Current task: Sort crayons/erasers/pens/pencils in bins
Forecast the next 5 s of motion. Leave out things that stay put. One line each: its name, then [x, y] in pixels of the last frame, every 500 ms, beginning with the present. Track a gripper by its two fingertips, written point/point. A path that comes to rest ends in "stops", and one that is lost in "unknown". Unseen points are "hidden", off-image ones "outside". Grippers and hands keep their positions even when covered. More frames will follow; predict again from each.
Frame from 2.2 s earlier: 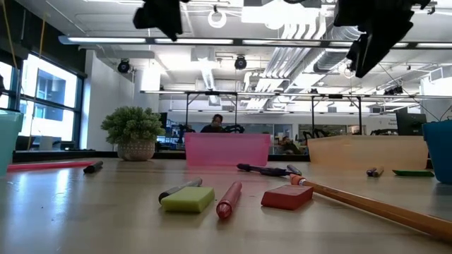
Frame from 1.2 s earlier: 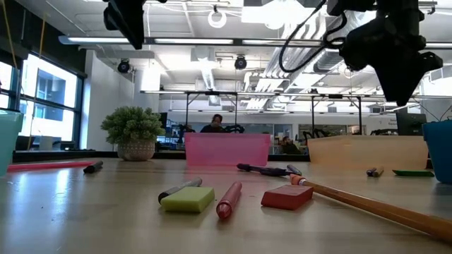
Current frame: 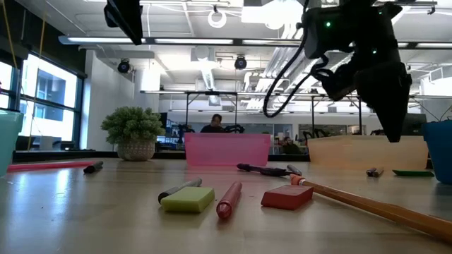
green eraser: [413, 173] [413, 173] [413, 173] [413, 173] [412, 173] [412, 173] [412, 173] [412, 173] [403, 137] [394, 100] hidden
dark crayon: [371, 171] [371, 171] [371, 171] [371, 171] [371, 171] [371, 171] [371, 171] [371, 171] [337, 170] [302, 169] [299, 169]
yellow-orange crayon: [379, 172] [379, 172] [379, 172] [379, 172] [379, 172] [379, 172] [379, 172] [379, 172] [374, 172] [369, 171] [369, 171]
robot's right gripper: [394, 143]/[396, 143] [402, 160]/[401, 157] [418, 179]/[416, 174] [420, 184]/[417, 181] [416, 183]/[414, 181] [415, 183]/[413, 181] [412, 184]/[411, 181] [409, 178]/[409, 178] [389, 154]/[389, 154] [407, 82]/[408, 84] outside

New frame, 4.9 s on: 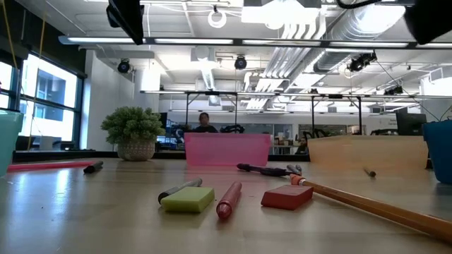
black and gray marker: [93, 167] [93, 167] [93, 167] [93, 167] [93, 167] [93, 167] [93, 167] [93, 167] [101, 167] [123, 158] [152, 137]
robot's left gripper: [140, 44]/[140, 38] [140, 45]/[141, 40] [136, 47]/[141, 40] [118, 58]/[133, 50] [108, 92]/[125, 87] [100, 118]/[125, 114] [86, 143]/[114, 142] [82, 170]/[112, 170] [85, 177]/[105, 178] [103, 178]/[107, 178] [117, 164]/[121, 164]
robot's right gripper: outside outside outside outside [357, 65]/[367, 79] [329, 72]/[332, 79] [326, 80]/[327, 83] [328, 81]/[329, 84] stops

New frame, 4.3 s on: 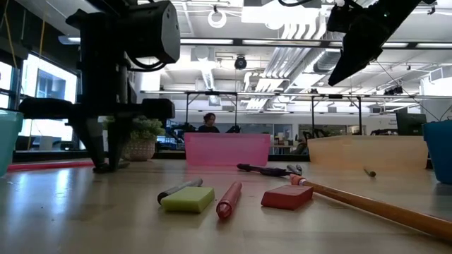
black and gray marker: [112, 167] [141, 145] [170, 123] [199, 102] [212, 113] [216, 127] hidden hidden hidden hidden hidden
robot's left gripper: [100, 178]/[108, 178] [108, 172]/[112, 172] [138, 149]/[141, 148] [194, 105]/[197, 104] [202, 111]/[204, 110] [210, 133]/[211, 133] [208, 140]/[210, 140] [208, 135]/[215, 133] [204, 95]/[209, 90] [157, 84]/[161, 81] [156, 74]/[159, 70]
robot's right gripper: [330, 83]/[329, 85] [330, 83]/[329, 85] [328, 82]/[328, 84] [316, 71]/[316, 74] [298, 53]/[304, 58] [297, 67]/[306, 75] [294, 100]/[305, 107] [293, 99]/[305, 108] [290, 86]/[304, 94] [292, 126]/[309, 130] [286, 150]/[304, 152]

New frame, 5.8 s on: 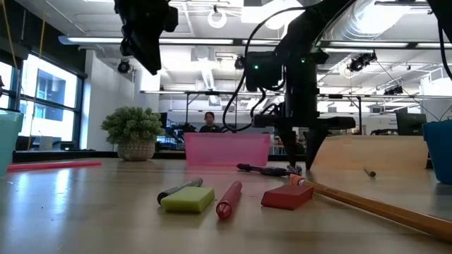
dark crayon: [299, 169] [310, 169] [324, 156] [339, 137] [355, 118] [357, 125] [352, 139] hidden hidden [329, 164] [329, 164]
robot's left gripper: [155, 74]/[158, 70] [150, 75]/[153, 72] [150, 75]/[153, 72] [154, 74]/[158, 70] [153, 75]/[159, 70] [133, 94]/[142, 91] [111, 109]/[122, 108] [104, 110]/[116, 109] [88, 109]/[102, 108] [68, 117]/[86, 118] [44, 149]/[62, 151]
robot's right gripper: [296, 172]/[308, 172] [310, 173]/[311, 173] [312, 155]/[313, 155] [314, 97]/[314, 97] [339, 91]/[340, 91] [343, 123]/[344, 123] [347, 142]/[348, 142] [350, 144]/[352, 145] [347, 144]/[355, 145] stops

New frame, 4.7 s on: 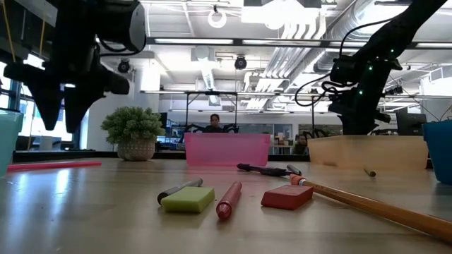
pink pencil: [52, 166] [52, 166] [53, 166] [54, 166] [56, 166] [60, 158] [67, 134] [72, 108] hidden hidden hidden
robot's left gripper: [50, 130]/[68, 133] [28, 159]/[47, 161] [23, 171]/[41, 172] [36, 172]/[39, 172] [39, 172]/[40, 172] [44, 166]/[45, 166] [59, 140]/[59, 140] [52, 89]/[53, 88] outside outside outside
robot's right gripper: [345, 144]/[352, 145] [345, 144]/[352, 145] [345, 142]/[351, 143] [331, 118]/[337, 119] [315, 99]/[321, 102] [309, 96]/[315, 99] [308, 95]/[314, 99] [308, 95]/[314, 99] [308, 95]/[315, 99] [307, 96]/[314, 98] [294, 87]/[301, 89]

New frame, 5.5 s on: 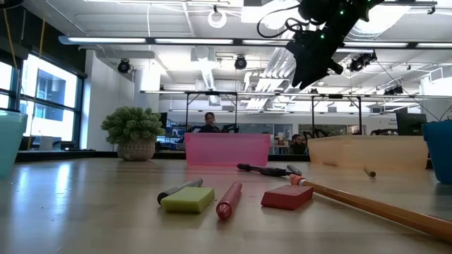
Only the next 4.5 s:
robot's left gripper: outside outside outside [79, 76]/[90, 69] [107, 94]/[114, 91] [115, 99]/[121, 96] stops
robot's right gripper: [293, 86]/[300, 88] [293, 86]/[299, 88] [289, 84]/[295, 87] [277, 64]/[282, 69] [262, 29]/[268, 36] [251, 54]/[260, 62] [253, 103]/[265, 109] [262, 144]/[275, 148] [270, 177]/[282, 177] [275, 180]/[278, 180]

